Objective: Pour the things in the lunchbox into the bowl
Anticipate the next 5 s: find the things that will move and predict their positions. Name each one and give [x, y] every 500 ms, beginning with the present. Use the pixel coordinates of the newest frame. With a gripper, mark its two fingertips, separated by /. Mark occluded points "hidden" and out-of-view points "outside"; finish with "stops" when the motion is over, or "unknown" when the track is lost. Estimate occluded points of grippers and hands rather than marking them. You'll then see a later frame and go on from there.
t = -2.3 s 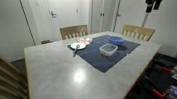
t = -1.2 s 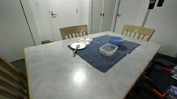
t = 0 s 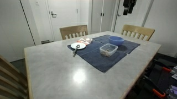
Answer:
clear plastic lunchbox: [108, 50] [108, 50] [108, 50] [108, 50] [108, 50] [108, 50] [109, 50] [112, 47] [112, 38] [110, 31] [110, 28]
small brown food pieces: [106, 53] [106, 53] [106, 53] [106, 53] [106, 53] [106, 53] [106, 53] [110, 50] [110, 40] [109, 33] [109, 30]
gripper: [129, 13]/[125, 15] [116, 23]/[112, 24] [110, 34]/[106, 35] [105, 43]/[99, 45] [106, 49]/[100, 52] [105, 52]/[100, 55] [104, 53]/[102, 54] [107, 49]/[107, 49] [111, 38]/[111, 38] [106, 30]/[106, 30] [108, 27]/[107, 27]

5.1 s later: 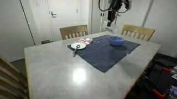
clear plastic lunchbox: [110, 28] [111, 27] [110, 27] [111, 28] [112, 29] [113, 29] [116, 28] [119, 25] [118, 25] [118, 25] [120, 25]
small brown food pieces: [108, 29] [110, 30] [111, 33] [111, 34] [111, 35] [112, 35] [114, 34] [117, 31] stops
gripper: [109, 26]/[108, 26] [111, 25]/[110, 25] [110, 25]/[110, 25] [110, 26]/[110, 26] [112, 27]/[111, 27] [112, 27]/[111, 27] [116, 26]/[116, 26] [123, 21]/[123, 20] [122, 21]/[122, 20] [123, 20]/[123, 20] [126, 19]/[127, 19]

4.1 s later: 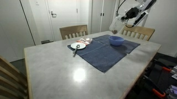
clear plastic lunchbox: [117, 25] [119, 25] [120, 25] [121, 25] [122, 24] [123, 24] [122, 24] [122, 23] [121, 23] [118, 23] [114, 24]
gripper: [122, 21]/[122, 20] [123, 20]/[124, 19] [127, 19]/[127, 19] [128, 20]/[129, 19] [129, 19]/[130, 19] [129, 19]/[130, 18] [129, 19]/[130, 18] [129, 19]/[130, 18] [128, 18]/[129, 17] [125, 16]/[125, 16] [119, 17]/[119, 16]

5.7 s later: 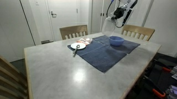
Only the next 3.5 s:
clear plastic lunchbox: [109, 27] [106, 29] [103, 32] [101, 36] [100, 39] [102, 43] [103, 46] [104, 48]
gripper: [112, 21]/[113, 20] [107, 24]/[107, 23] [103, 28]/[103, 27] [97, 33]/[97, 32] [97, 36]/[96, 36] [99, 39]/[99, 38] [100, 43]/[99, 43] [100, 43]/[96, 43]

